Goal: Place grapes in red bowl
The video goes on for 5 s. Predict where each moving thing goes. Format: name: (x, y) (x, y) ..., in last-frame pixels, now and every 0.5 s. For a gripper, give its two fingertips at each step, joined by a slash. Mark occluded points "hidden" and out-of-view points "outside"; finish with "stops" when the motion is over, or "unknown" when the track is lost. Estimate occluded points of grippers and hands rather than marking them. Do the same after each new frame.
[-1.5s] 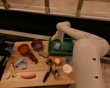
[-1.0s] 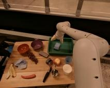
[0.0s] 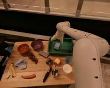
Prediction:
robot's right gripper: (53, 40)/(63, 42) (53, 40)/(63, 42) (49, 42)/(59, 42) (41, 46)/(51, 44) (40, 47)/(50, 44) (34, 50)/(43, 46) (30, 52)/(39, 47) (29, 52)/(38, 48) (27, 54)/(36, 49) (26, 55)/(36, 50) (27, 57)/(36, 53)

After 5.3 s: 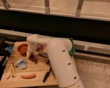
bunch of dark red grapes: (33, 58) (33, 58) (33, 58) (34, 53) (34, 45) (30, 41) (24, 40) (23, 42) stops
robot's right gripper: (29, 57)/(35, 54) (31, 54)/(32, 54) (31, 53)/(32, 53) (33, 48)/(33, 48) (34, 40)/(35, 40) (31, 35)/(31, 35) (24, 35)/(24, 34) (20, 38)/(24, 36) stops

